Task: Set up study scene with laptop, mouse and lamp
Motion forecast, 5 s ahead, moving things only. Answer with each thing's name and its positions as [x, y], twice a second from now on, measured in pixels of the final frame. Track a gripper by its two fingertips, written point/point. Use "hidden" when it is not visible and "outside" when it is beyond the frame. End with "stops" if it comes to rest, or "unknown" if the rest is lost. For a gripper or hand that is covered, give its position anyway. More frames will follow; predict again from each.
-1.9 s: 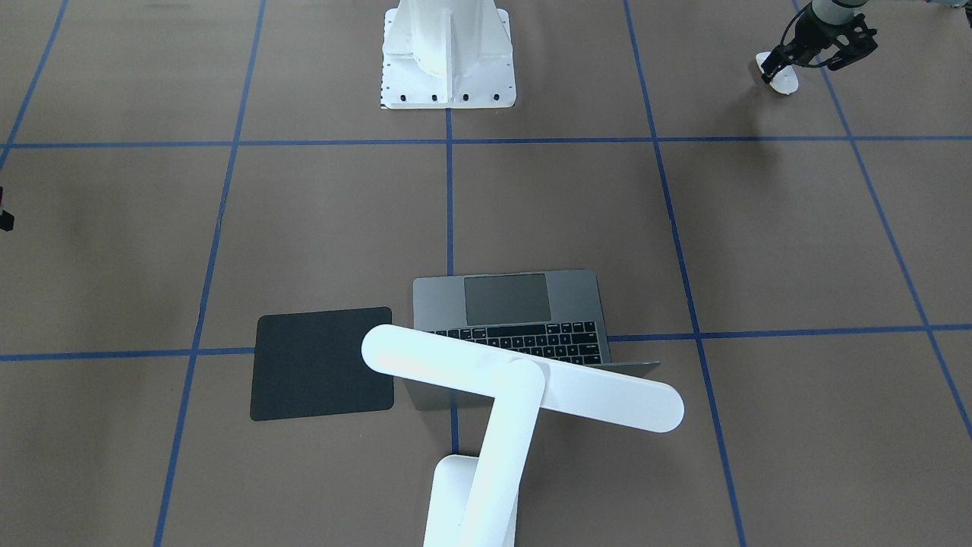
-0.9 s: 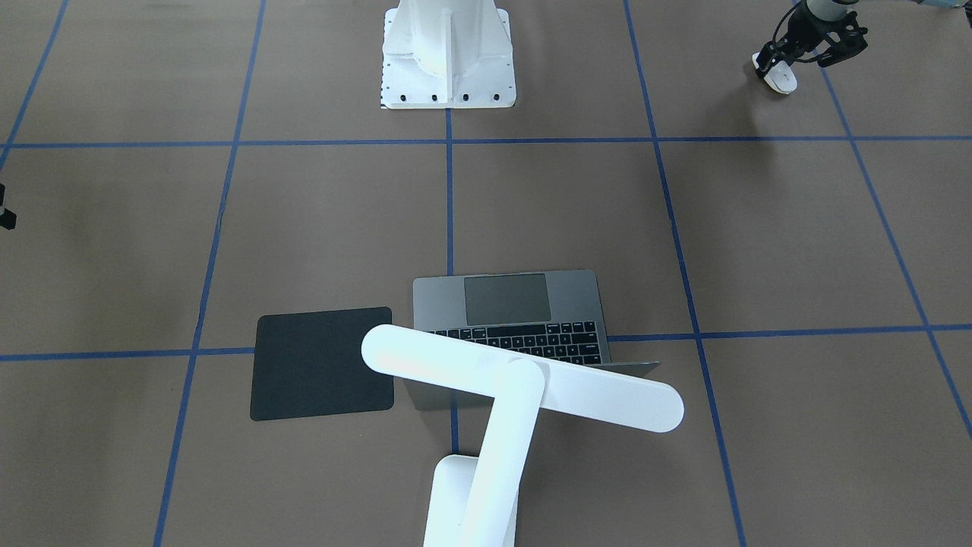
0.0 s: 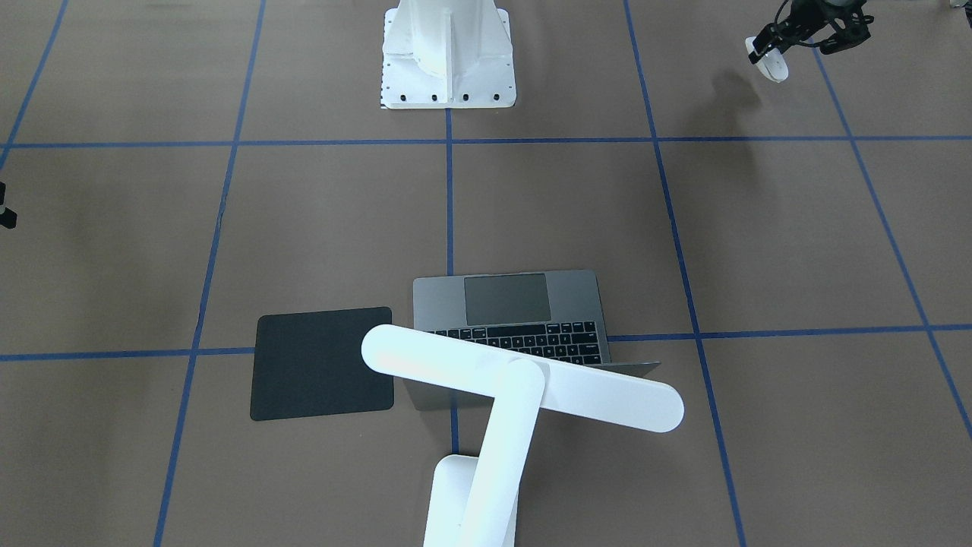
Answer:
white computer mouse: [767, 59] [730, 78] [694, 97] [668, 110] [558, 161] [456, 211] [409, 254] [362, 297] [338, 331] [348, 352] [354, 361]
robot's left gripper: [774, 55]/[752, 61] [740, 68]/[719, 70] [701, 97]/[679, 96] [641, 125]/[617, 123] [554, 156]/[525, 154] [465, 209]/[431, 206] [397, 259]/[359, 258] [365, 300]/[327, 300] [366, 333]/[328, 335] [373, 345]/[335, 347] [377, 344]/[329, 347]
robot's right gripper: [11, 234]/outside [13, 235]/outside [16, 239]/outside [16, 243]/outside [15, 244]/outside [16, 254]/outside [15, 267]/outside [16, 270]/outside stops

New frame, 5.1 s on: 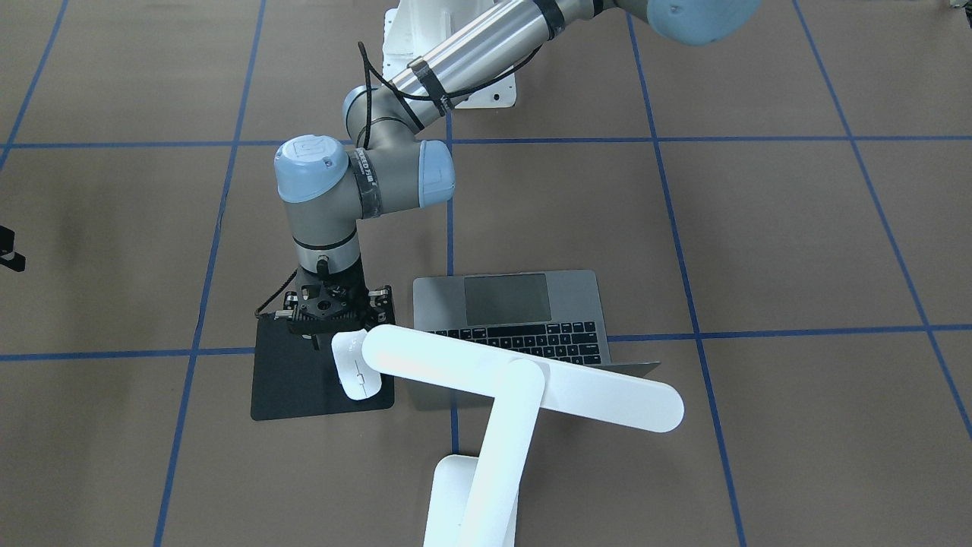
robot's left gripper: [374, 343]/[325, 346] [366, 348]/[303, 349] [468, 326]/[402, 323] [669, 318]/[603, 307] [884, 292]/[816, 276] [970, 258]/[907, 247] outside/[934, 236] outside/[935, 234] outside/[943, 230] outside/[957, 203] outside
robot's right gripper: [17, 276]/outside [18, 282]/outside [8, 293]/outside outside outside outside outside outside outside stops

